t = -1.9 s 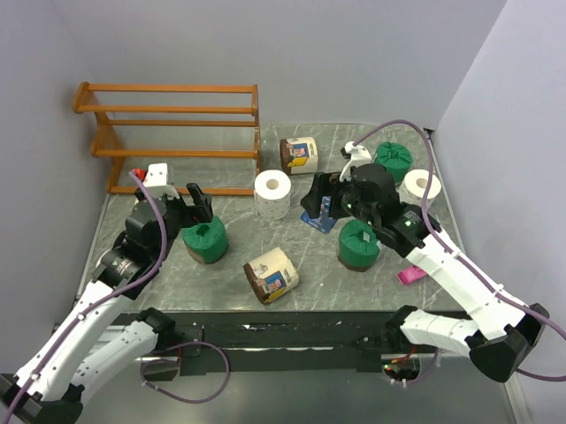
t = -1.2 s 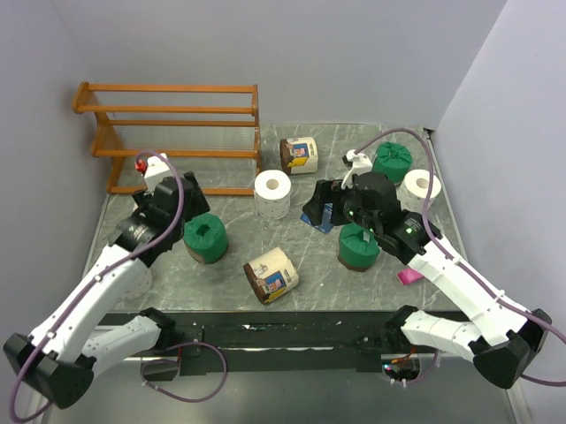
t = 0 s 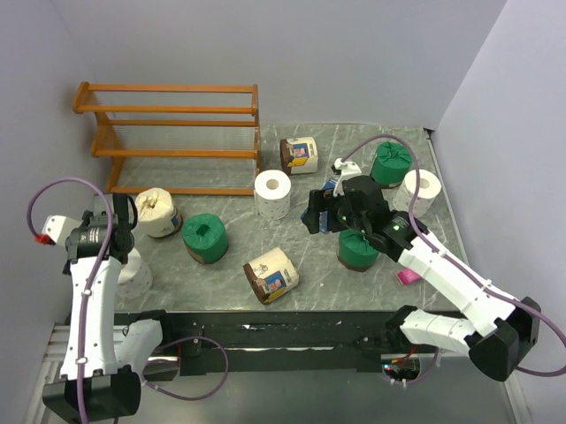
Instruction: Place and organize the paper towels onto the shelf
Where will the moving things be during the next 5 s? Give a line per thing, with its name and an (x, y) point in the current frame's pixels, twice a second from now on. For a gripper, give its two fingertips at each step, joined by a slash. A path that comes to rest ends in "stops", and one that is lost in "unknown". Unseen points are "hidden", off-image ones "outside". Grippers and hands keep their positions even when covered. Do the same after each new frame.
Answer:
white dotted paper roll: (128, 273) (128, 273) (129, 271) (130, 269) (118, 249) (109, 210) (101, 147) (86, 101) (95, 94) (99, 90) (98, 86)
robot's left gripper: (102, 273)/(113, 238) (106, 289)/(113, 255) (114, 294)/(119, 261) (119, 293)/(123, 264) (118, 286)/(119, 276) (96, 235)/(99, 223) (83, 160)/(90, 150) (63, 113)/(71, 103) (76, 106)/(84, 97) (80, 103)/(88, 95) (77, 96)/(86, 88)
robot's right gripper: (305, 218)/(332, 213) (302, 222)/(329, 216) (302, 223)/(329, 217) (304, 223)/(332, 217) (305, 224)/(333, 218) (305, 222)/(333, 216) (309, 218)/(337, 213) (312, 216)/(340, 209) (311, 216)/(340, 210) (312, 213)/(341, 206) (312, 208)/(341, 201)

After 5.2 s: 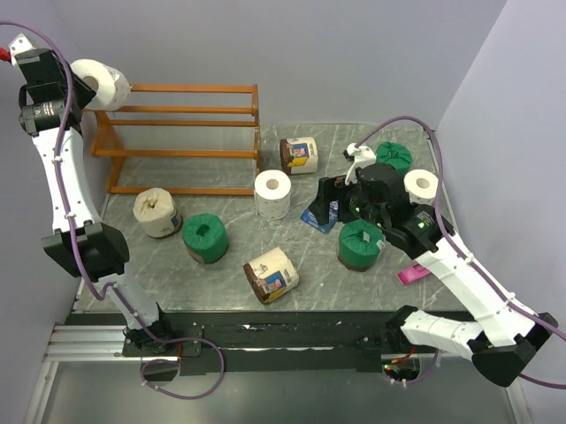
white dotted paper roll: (98, 85) (103, 79) (106, 74) stops
white dotted paper roll: (272, 194) (272, 194) (272, 194) (272, 194) (272, 194) (272, 194) (272, 194) (272, 194) (272, 194) (260, 181) (205, 131)
robot's left gripper: (79, 95)/(87, 87) (78, 86)/(91, 75) (68, 76)/(88, 59) (96, 122)/(127, 102) (172, 200)/(197, 187) (233, 182)/(258, 172) (250, 190)/(275, 181) (250, 190)/(271, 182) (255, 190)/(266, 186) (248, 187)/(258, 184) (182, 124)/(193, 119)
robot's right gripper: (312, 206)/(341, 199) (313, 205)/(342, 198) (311, 206)/(341, 199) (308, 202)/(338, 197) (293, 195)/(322, 193) (310, 209)/(338, 206) (326, 207)/(355, 201) (330, 210)/(359, 203) (329, 210)/(358, 203) (332, 209)/(362, 202) (336, 210)/(366, 204)

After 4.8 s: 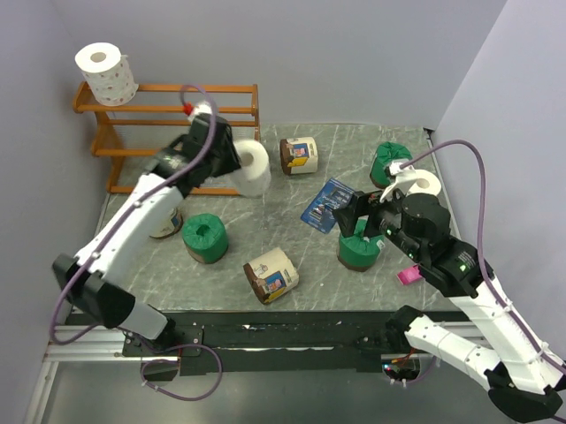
white dotted paper roll: (249, 168) (160, 93) (162, 89) (158, 85) (162, 81) stops
white dotted paper roll: (417, 193) (417, 193) (417, 193) (417, 193) (417, 193) (417, 193) (417, 193) (417, 193) (417, 193) (410, 190) (397, 185)
robot's left gripper: (228, 163)/(238, 160) (138, 95)/(149, 88) (142, 90)/(151, 84) (137, 86)/(146, 80) (138, 80)/(150, 72) (134, 77)/(153, 65) (125, 91)/(155, 76) (159, 182)/(186, 171) (180, 210)/(204, 205) stops
robot's right gripper: (335, 210)/(365, 203) (336, 211)/(366, 205) (336, 212)/(366, 205) (336, 212)/(366, 206) (337, 211)/(367, 205) (337, 211)/(368, 205) (336, 201)/(368, 197) (363, 172)/(395, 173) (391, 180)/(417, 184) (400, 177)/(425, 182) (401, 183)/(420, 186)

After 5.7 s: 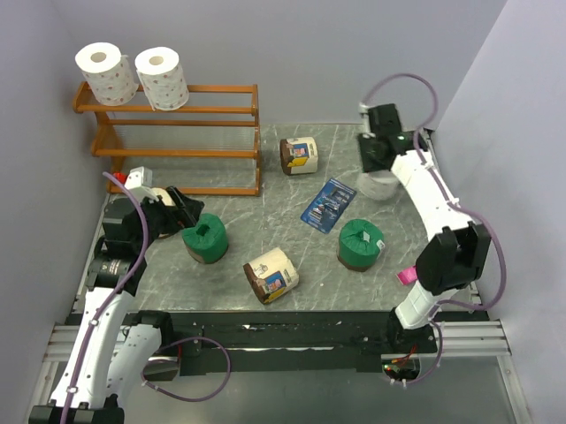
white dotted paper roll: (379, 177) (311, 128) (259, 94) (236, 93) (232, 89) (232, 85) (242, 80) (244, 122) (245, 240) (230, 259) (226, 264)
green wrapped paper roll: (205, 238) (205, 238) (205, 238) (205, 238) (205, 238) (205, 238) (205, 238) (204, 239) (198, 244) (194, 247) (193, 247)
robot's left gripper: (175, 207)/(201, 202) (170, 207)/(197, 202) (169, 208)/(196, 201) (168, 208)/(196, 201) (168, 208)/(196, 201) (168, 208)/(196, 201) (168, 208)/(196, 201) (168, 208)/(195, 201) (167, 209)/(195, 201) (179, 214)/(208, 207) (194, 255)/(211, 236)
robot's right gripper: (368, 169)/(378, 167) (290, 126)/(298, 117) (255, 106)/(259, 94) (232, 117)/(234, 105) (229, 114)/(230, 102) (228, 108)/(229, 93) (226, 100)/(228, 85) (224, 92)/(228, 75) (249, 129)/(258, 111) (278, 197)/(292, 187) (284, 218)/(299, 208)

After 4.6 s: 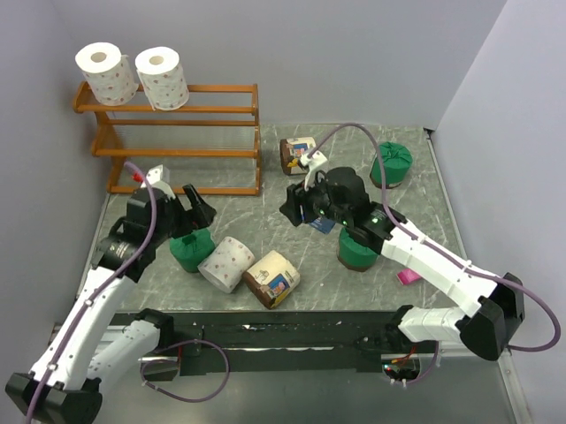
white dotted paper roll: (226, 264) (226, 264) (226, 264) (227, 264) (231, 261) (244, 248) (258, 234) (258, 234) (258, 234) (249, 207) (215, 137)
robot's left gripper: (186, 220)/(214, 211) (198, 261)/(211, 240) (200, 280)/(213, 256) (213, 278)/(225, 258) (226, 277)/(235, 265) (228, 249)/(242, 239) (229, 224)/(252, 218) (231, 226)/(256, 224) (236, 227)/(253, 225) (238, 220)/(248, 219) (191, 140)/(203, 136)
robot's right gripper: (280, 209)/(294, 199) (286, 217)/(301, 208) (286, 216)/(301, 207) (286, 216)/(302, 207) (291, 214)/(307, 204) (295, 213)/(311, 202) (299, 213)/(316, 202) (301, 213)/(319, 202) (304, 213)/(321, 202) (307, 212)/(325, 201) (312, 213)/(330, 202)

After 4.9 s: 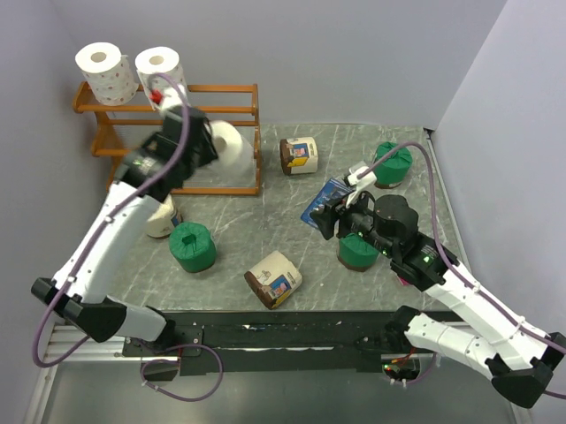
white dotted paper roll: (228, 148) (210, 112) (205, 87) (210, 85) stops
green wrapped paper roll: (193, 247) (193, 247) (193, 247) (193, 247) (193, 247) (193, 247) (193, 247) (193, 247) (193, 247) (196, 245) (202, 235)
robot's left gripper: (201, 151)/(212, 147) (172, 92)/(184, 88) (181, 87)/(192, 84) (185, 82)/(197, 79) (183, 70)/(204, 66) (177, 73)/(211, 67) (167, 161)/(198, 150) (160, 252)/(182, 228) (170, 268)/(186, 246) (178, 263)/(190, 246) (185, 252)/(194, 241)
robot's right gripper: (311, 213)/(329, 201) (320, 214)/(338, 203) (321, 216)/(340, 204) (320, 214)/(339, 203) (318, 213)/(337, 201) (317, 211)/(336, 200) (313, 219)/(331, 208) (315, 225)/(333, 213) stops

